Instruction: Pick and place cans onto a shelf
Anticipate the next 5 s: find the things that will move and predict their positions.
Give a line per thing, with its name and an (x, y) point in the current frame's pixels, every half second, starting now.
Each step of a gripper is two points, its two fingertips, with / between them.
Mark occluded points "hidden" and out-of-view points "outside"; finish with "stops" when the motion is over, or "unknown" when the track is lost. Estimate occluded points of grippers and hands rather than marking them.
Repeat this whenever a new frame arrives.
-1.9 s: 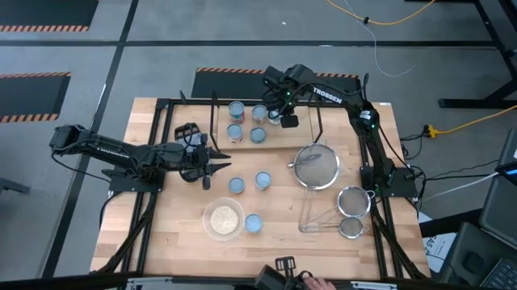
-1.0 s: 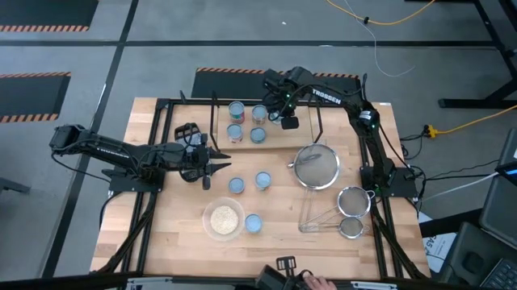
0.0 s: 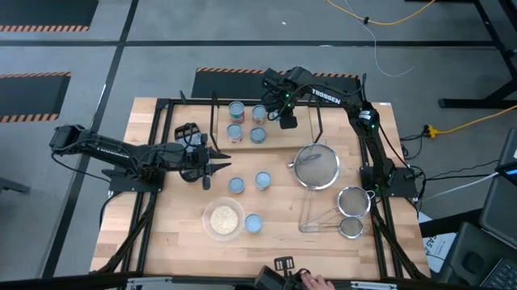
robot's right gripper: (282, 117)/(281, 114) (281, 119)/(280, 116) (287, 115)/(286, 112) (278, 115)/(278, 112) (264, 165)/(263, 161) (258, 211)/(256, 207) (261, 230)/(259, 226) (261, 234)/(259, 230) (262, 229)/(260, 226) stops

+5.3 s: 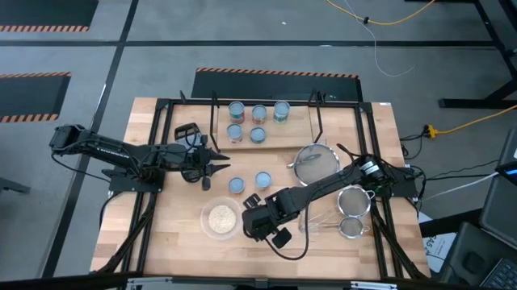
green-labelled can: hidden hidden hidden hidden hidden hidden hidden hidden (275, 165) (288, 133) hidden
robot's right gripper: (260, 227)/(257, 224) (259, 228)/(256, 225) (259, 228)/(256, 225) (259, 228)/(256, 225) (261, 229)/(258, 226) (259, 228)/(258, 227) (261, 224)/(260, 224) (266, 208)/(266, 208) (280, 170)/(280, 169) (292, 133)/(292, 132) (299, 114)/(299, 113)

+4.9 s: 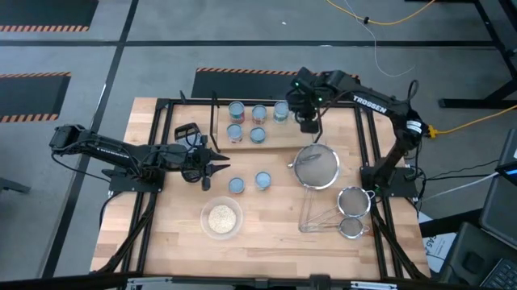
robot's left gripper: (230, 159)/(231, 165) (230, 159)/(231, 165) (230, 159)/(231, 165) (230, 159)/(231, 165) (230, 159)/(231, 165) (230, 159)/(231, 165) (230, 162)/(231, 167) (232, 164)/(232, 169) (247, 177)/(246, 183) (248, 187)/(248, 192) (241, 188)/(241, 193)
robot's right gripper: (299, 117)/(299, 117) (301, 112)/(301, 111) (300, 115)/(300, 115) (298, 117)/(298, 117) (297, 117)/(297, 115) (296, 117)/(296, 113) (296, 114)/(296, 110) (287, 134)/(288, 130) (280, 165)/(279, 161) (267, 189)/(265, 185) (263, 191)/(261, 186)

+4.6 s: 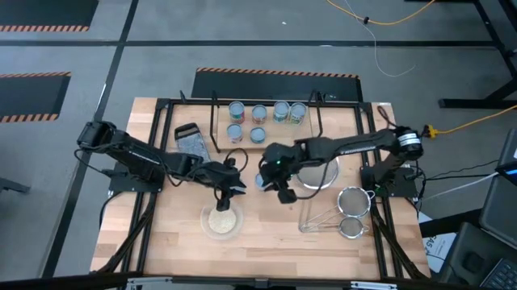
robot's right gripper: (265, 191)/(263, 187) (262, 191)/(261, 187) (261, 188)/(261, 184) (261, 190)/(261, 185) (261, 188)/(261, 184) (260, 188)/(260, 184) (260, 187)/(260, 186) (265, 183)/(265, 183) (271, 173)/(271, 173) (284, 164)/(284, 163) (290, 145)/(290, 144)

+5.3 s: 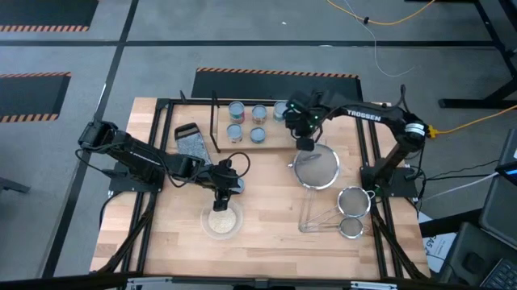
robot's left gripper: (241, 188)/(240, 193) (241, 188)/(240, 193) (241, 188)/(240, 193) (241, 188)/(240, 193) (241, 188)/(240, 193) (241, 188)/(240, 193) (241, 188)/(240, 193) (241, 188)/(240, 193) (231, 187)/(230, 193) (207, 180)/(207, 186) (212, 188)/(211, 194)
robot's right gripper: (296, 136)/(296, 136) (295, 137)/(295, 137) (295, 137)/(295, 137) (296, 138)/(296, 136) (297, 135)/(297, 133) (297, 135)/(297, 133) (297, 137)/(297, 132) (297, 136)/(297, 130) (272, 138)/(273, 132) (251, 163)/(250, 156) (243, 187)/(241, 181)

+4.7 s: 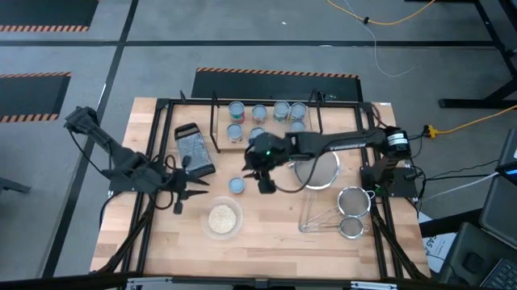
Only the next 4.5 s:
silver-topped can: (236, 186) (236, 186) (236, 186) (238, 186) (241, 184) (252, 177) hidden hidden hidden hidden
robot's right gripper: (244, 176)/(243, 169) (243, 190)/(241, 184) (241, 194)/(239, 189) (242, 193)/(240, 190) (242, 192)/(241, 191) (252, 187)/(252, 186) (272, 158)/(272, 158) (276, 137)/(276, 137) stops

